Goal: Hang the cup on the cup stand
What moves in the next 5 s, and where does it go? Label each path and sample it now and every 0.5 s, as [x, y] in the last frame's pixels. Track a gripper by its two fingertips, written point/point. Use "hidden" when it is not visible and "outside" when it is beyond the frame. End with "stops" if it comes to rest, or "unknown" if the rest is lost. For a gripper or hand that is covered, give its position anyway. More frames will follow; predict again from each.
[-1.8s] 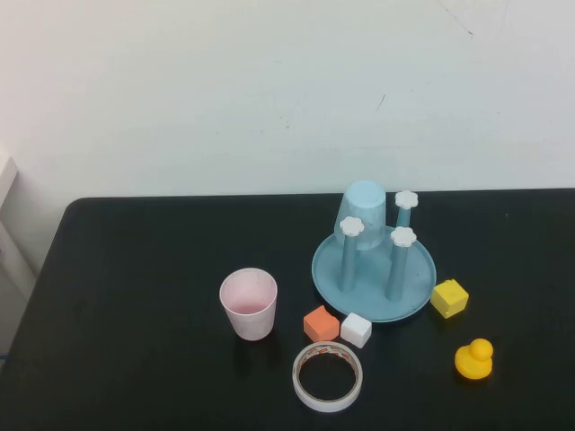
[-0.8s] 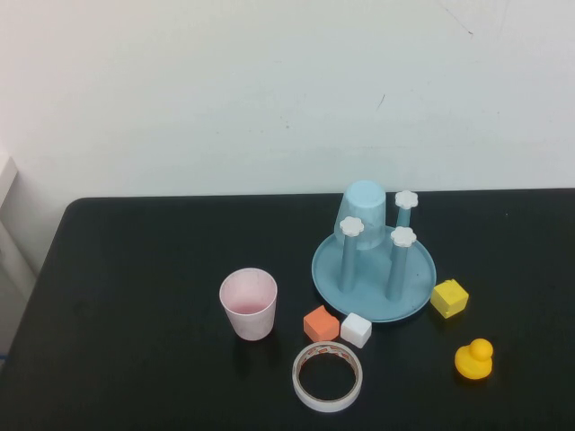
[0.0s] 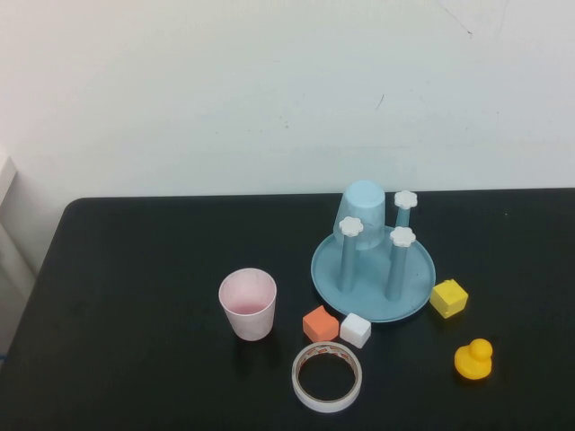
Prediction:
pink plastic cup: [249, 304] [249, 304] [249, 304] [249, 304] [249, 304] [249, 304] [250, 304] [256, 306] [261, 308] [263, 300] [264, 293]
robot's left gripper: outside [5, 319]/[5, 319] [86, 298]/[86, 298] [113, 252]/[113, 252] [113, 252]/[113, 252] [103, 248]/[116, 256] [162, 250]/[186, 264] [198, 259]/[222, 272] [234, 277]/[257, 290] [258, 285]/[260, 286] [254, 274]/[255, 275]

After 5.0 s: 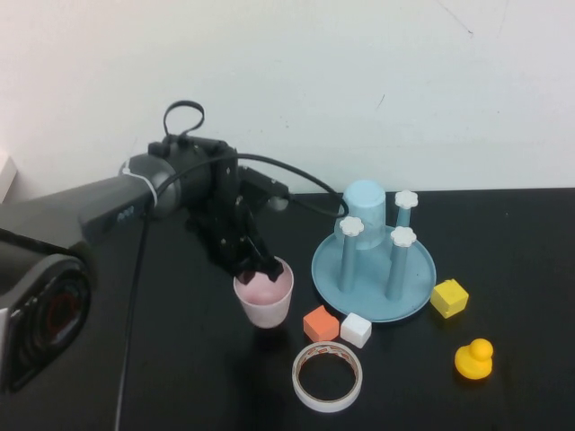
pink plastic cup: [264, 293] [249, 264] [233, 236] [216, 208] [198, 178] [200, 182] [244, 194] [281, 200] [293, 187] [295, 181] [295, 181]
robot's left gripper: [254, 274]/[255, 275] [249, 213]/[249, 213] [210, 208]/[211, 208] [180, 189]/[181, 189] [161, 165]/[162, 165] [164, 169]/[164, 170] [197, 191]/[198, 191] [246, 180]/[246, 180] [258, 170]/[259, 170] [259, 164]/[260, 165] [259, 164]/[260, 165]
robot's right gripper: outside outside outside outside outside outside outside outside outside [478, 222]/[478, 281] [345, 153]/[367, 213]

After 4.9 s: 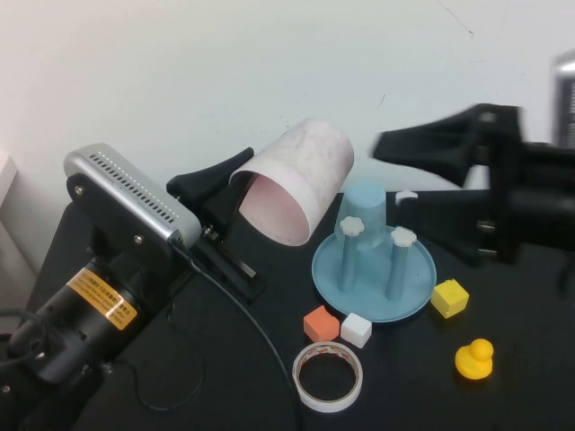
pink plastic cup: [295, 181] [294, 182] [294, 183] [290, 178] [335, 111] [383, 127] [421, 150] [422, 171] [409, 172] [411, 212] [412, 222]
robot's left gripper: [259, 164]/[260, 165] [260, 166]/[260, 167] [260, 165]/[260, 166] [252, 166]/[270, 181] [244, 185]/[277, 219] [26, 278]/[27, 279] outside outside outside outside outside
robot's right gripper: [374, 150]/[393, 210] [282, 142]/[309, 202] [278, 129]/[307, 185] [276, 132]/[304, 176] [320, 53]/[350, 85] [382, 64]/[428, 40] [394, 158]/[428, 123] [391, 167]/[424, 141] [378, 167]/[409, 142] [379, 175]/[416, 156] [428, 93]/[431, 91]

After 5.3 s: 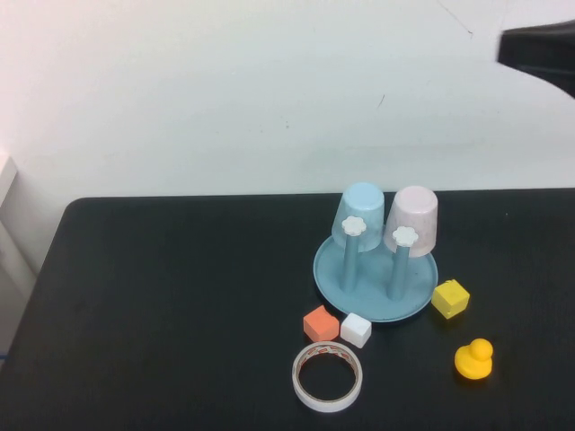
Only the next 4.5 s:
robot's right gripper: [503, 44]/[503, 43] outside outside outside outside outside stops

